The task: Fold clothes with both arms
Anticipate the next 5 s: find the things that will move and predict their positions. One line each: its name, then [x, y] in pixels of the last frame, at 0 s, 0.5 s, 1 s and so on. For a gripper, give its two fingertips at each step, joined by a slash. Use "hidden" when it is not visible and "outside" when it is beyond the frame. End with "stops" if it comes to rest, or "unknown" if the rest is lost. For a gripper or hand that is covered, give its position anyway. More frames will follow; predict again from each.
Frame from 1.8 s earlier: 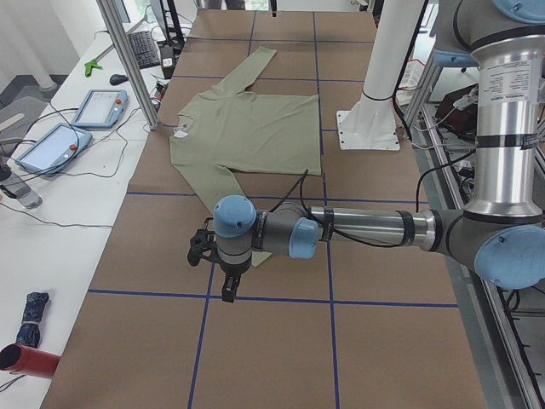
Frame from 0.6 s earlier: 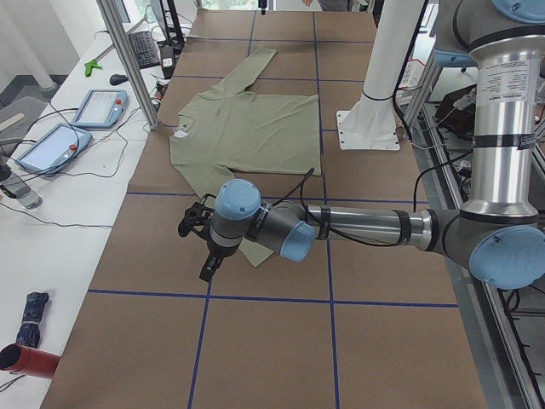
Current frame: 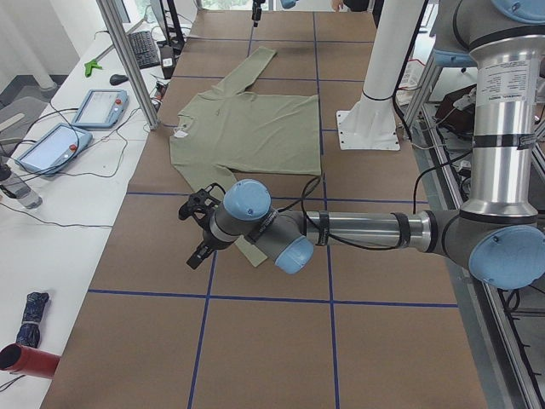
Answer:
robot's right gripper: [256, 26]/[254, 20] [254, 43]/[254, 37] [257, 52]/[257, 46] [258, 52]/[258, 47] [259, 52]/[259, 47] [259, 52]/[260, 47] [257, 49]/[257, 49] [254, 39]/[254, 39] [247, 35]/[247, 35] [232, 64]/[232, 64] [218, 102]/[218, 102]

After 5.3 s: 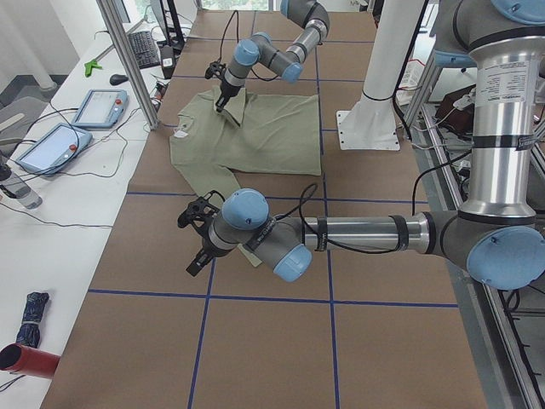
robot's left gripper: [194, 269]/[215, 245] [195, 271]/[215, 247] [195, 272]/[215, 249] [193, 270]/[214, 247] [211, 259]/[232, 238] [238, 258]/[255, 240] [255, 256]/[271, 240] [261, 253]/[277, 239] [269, 251]/[276, 244] stops
robot's right gripper: [218, 117]/[219, 116] [217, 129]/[217, 129] [213, 134]/[216, 130] [208, 119]/[216, 108] [219, 79]/[223, 68] [236, 43]/[235, 34] [253, 31]/[251, 22] stops

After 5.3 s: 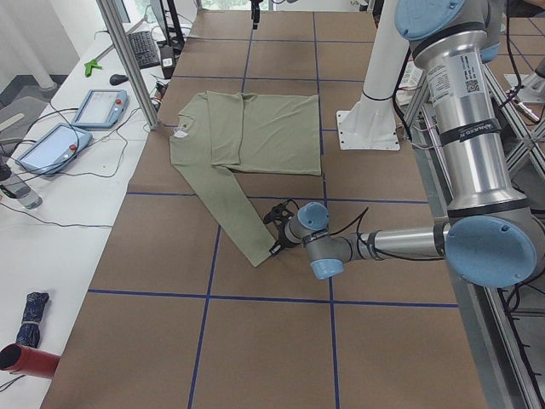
olive green long-sleeve shirt: [239, 146] [239, 146] [239, 146] [239, 145] [240, 142] [241, 140] [242, 137] stops
robot's left gripper: [272, 251]/[279, 244] [273, 251]/[281, 245] [275, 249]/[277, 247] [268, 237]/[269, 237] [236, 207]/[236, 207] [205, 153]/[205, 153] [202, 101]/[202, 101] [223, 85]/[223, 85] [246, 92]/[246, 92] [250, 90]/[251, 88] [243, 89]/[249, 74]
robot's right gripper: [255, 30]/[253, 21] [255, 30]/[253, 21] [255, 30]/[253, 21] [257, 29]/[255, 20] [265, 19]/[261, 10] [270, 13]/[267, 3] [269, 12]/[266, 3] [269, 12]/[266, 3] [269, 12]/[266, 3] [268, 12]/[265, 3] [257, 14]/[254, 5]

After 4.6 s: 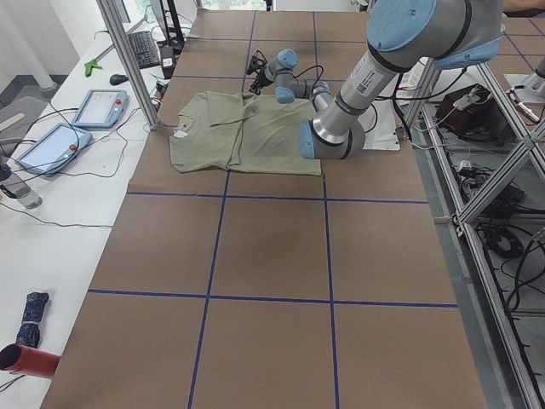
robot's left gripper: [250, 90]/[252, 86] [241, 91]/[248, 76] [231, 114]/[241, 100] [219, 140]/[234, 127] [214, 154]/[231, 141] [215, 154]/[231, 141] stops
robot's right gripper: [267, 12]/[264, 3] [255, 16]/[251, 7] [243, 40]/[237, 32] [238, 73]/[232, 62] [235, 102]/[230, 88] [238, 117]/[234, 102] [241, 120]/[236, 106] [241, 120]/[237, 109] [239, 116]/[238, 114] [230, 107]/[230, 107] [221, 98]/[221, 98]

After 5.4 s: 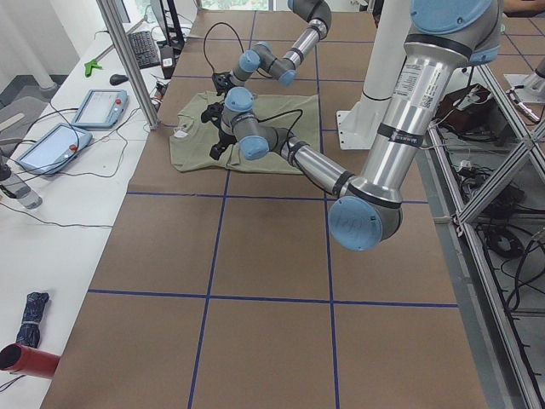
robot's left gripper: [216, 158]/[232, 144] [216, 159]/[232, 146] [216, 160]/[232, 146] [216, 160]/[232, 146] [216, 160]/[232, 146] [217, 158]/[232, 144] [217, 158]/[232, 144] [217, 158]/[232, 143] [230, 160]/[241, 143] [266, 162]/[271, 141] [299, 168]/[298, 150]
robot's right gripper: [221, 106]/[218, 98] [226, 113]/[221, 98] [229, 114]/[224, 103] [227, 111]/[227, 109] [224, 106]/[224, 105] [220, 97]/[220, 97] [221, 93]/[221, 93] [225, 96]/[221, 88] [244, 90]/[242, 80] [277, 85]/[279, 78] [296, 84]/[298, 80]

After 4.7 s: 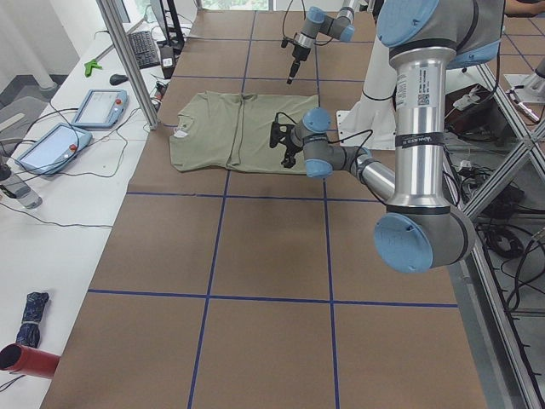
robot's left gripper: [282, 163]/[284, 143] [306, 173]/[304, 157] [311, 176]/[309, 163] [314, 175]/[311, 163] [316, 173]/[315, 166] [317, 167]/[317, 166] [318, 159]/[318, 158] stops
robot's right gripper: [288, 85]/[289, 80] [298, 85]/[300, 81] [299, 86]/[301, 82] [299, 87]/[302, 82] [301, 88]/[303, 83] [303, 90]/[306, 86] [308, 94]/[312, 91] [311, 98]/[315, 95] stops

